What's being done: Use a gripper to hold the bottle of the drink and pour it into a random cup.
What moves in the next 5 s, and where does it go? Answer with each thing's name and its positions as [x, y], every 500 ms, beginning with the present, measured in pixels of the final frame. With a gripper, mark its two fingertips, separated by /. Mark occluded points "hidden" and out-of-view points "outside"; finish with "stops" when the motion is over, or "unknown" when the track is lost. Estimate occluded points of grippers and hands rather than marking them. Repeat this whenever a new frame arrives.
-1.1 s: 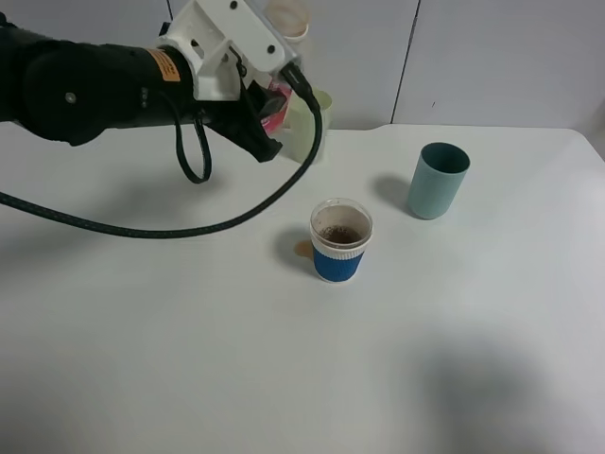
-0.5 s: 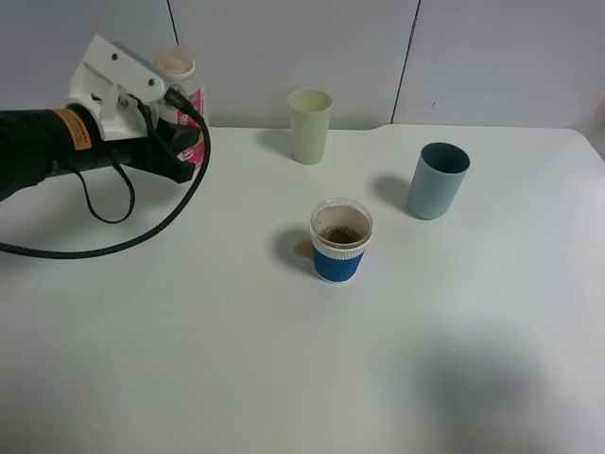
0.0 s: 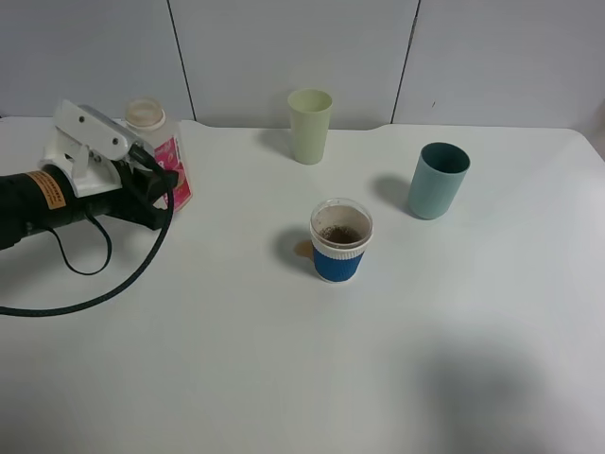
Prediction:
plastic bottle with pink label: [161, 157] [177, 190] [184, 198] stops
black robot gripper: [178, 178]/[151, 163] [194, 206]/[167, 190] [200, 213]/[173, 197] [213, 219]/[163, 191] [204, 196]/[145, 176] [159, 149]/[91, 136] [108, 106]/[30, 97] outside outside outside outside

